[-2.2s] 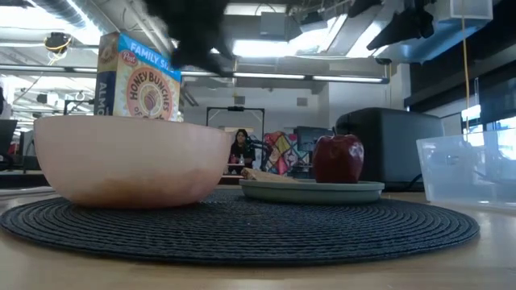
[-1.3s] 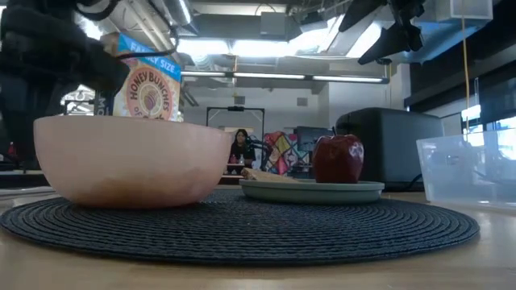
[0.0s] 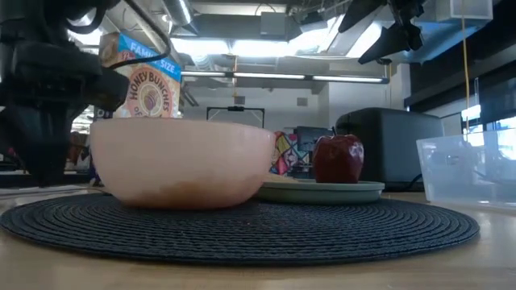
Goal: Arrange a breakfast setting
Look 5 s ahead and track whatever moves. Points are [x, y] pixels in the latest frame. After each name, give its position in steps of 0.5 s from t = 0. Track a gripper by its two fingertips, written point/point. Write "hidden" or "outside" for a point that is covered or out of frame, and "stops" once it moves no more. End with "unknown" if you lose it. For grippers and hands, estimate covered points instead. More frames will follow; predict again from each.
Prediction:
white napkin with utensil: [39, 192] [39, 192] [39, 192] [39, 192] [61, 167] [77, 191] [76, 193] stops
robot's left gripper: [46, 185]/[53, 179] [68, 176]/[72, 173] [55, 177]/[62, 176] [48, 197]/[55, 196] [108, 167]/[112, 165] [119, 185]/[124, 184] [108, 189]/[122, 185] [93, 165]/[115, 160] [53, 108]/[69, 98] [22, 4]/outside outside
robot's right gripper: [339, 33]/[359, 62] [339, 33]/[359, 62] [340, 34]/[359, 63] [339, 34]/[359, 63] [340, 34]/[359, 63] [341, 36]/[359, 63] [344, 38]/[360, 63] [343, 38]/[359, 63] [323, 48]/[341, 71] [307, 36]/[324, 64] [308, 36]/[326, 65]

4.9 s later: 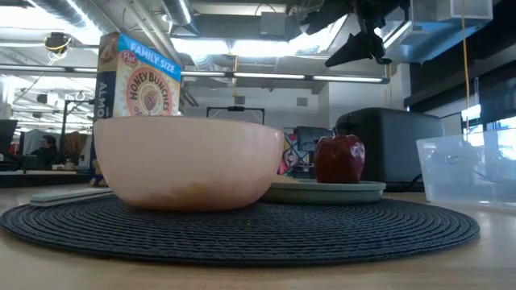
translucent pink cup: hidden hidden hidden hidden hidden hidden hidden [2, 42] [49, 68] [108, 92] [172, 113]
robot's left gripper: outside outside outside outside outside outside outside outside [48, 56]/[48, 56] [103, 80]/[103, 80] [172, 88]/[172, 87]
robot's right gripper: [307, 36]/[325, 65] [309, 38]/[328, 68] [309, 38]/[328, 68] [309, 38]/[328, 68] [309, 37]/[328, 68] [307, 36]/[327, 66] [294, 12]/[313, 46] outside/[308, 43] [300, 11]/[318, 51] [325, 25]/[344, 56] [347, 26]/[367, 55]

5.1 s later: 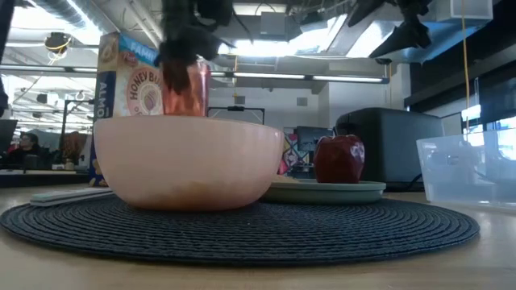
translucent pink cup: [185, 118] [210, 126] [207, 134] stops
clear plastic bin: [472, 169] [472, 169] [472, 169] [472, 169] [472, 169] [472, 169] [472, 169] [475, 169] [488, 169] [500, 168] [510, 168]
robot's left gripper: [179, 95]/[179, 95] [206, 108]/[206, 108] [196, 125]/[196, 125] [201, 127]/[201, 127] [202, 122]/[205, 119] [217, 83]/[222, 78] [215, 74]/[219, 71] [214, 70]/[218, 67] [222, 69]/[226, 66] stops
robot's right gripper: [348, 27]/[369, 56] [354, 36]/[376, 63] [354, 36]/[376, 63] [354, 34]/[376, 63] [359, 40]/[382, 68] [446, 89]/[478, 103] [501, 129]/outside outside outside outside outside

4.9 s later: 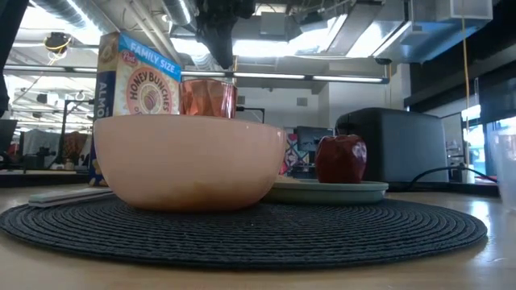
robot's left gripper: [226, 68]/[229, 65] [220, 54]/[224, 50] [214, 47]/[218, 43] [205, 50]/[209, 46] [206, 50]/[210, 46] [220, 17]/[224, 12] outside outside outside [157, 11]/[157, 10] [141, 20]/[141, 20]
robot's right gripper: outside outside [470, 94]/[500, 122] outside outside [482, 16]/[495, 59] outside outside outside outside outside

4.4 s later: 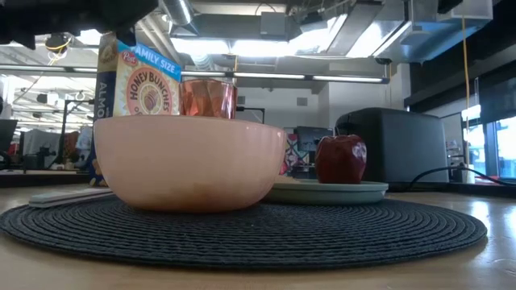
robot's left gripper: [159, 3]/[159, 3] [143, 22]/[143, 22] [139, 25]/[139, 25] [141, 46]/[141, 46] [139, 57]/[139, 57] [143, 45]/[143, 45] [107, 32]/[107, 32] [131, 70]/[131, 70] stops
robot's right gripper: outside outside [438, 5]/[438, 5] [418, 32]/[418, 32] [415, 48]/[415, 48] [418, 47]/[418, 47] [425, 44]/[425, 44] [425, 54]/[425, 54] [425, 67]/[425, 67] stops

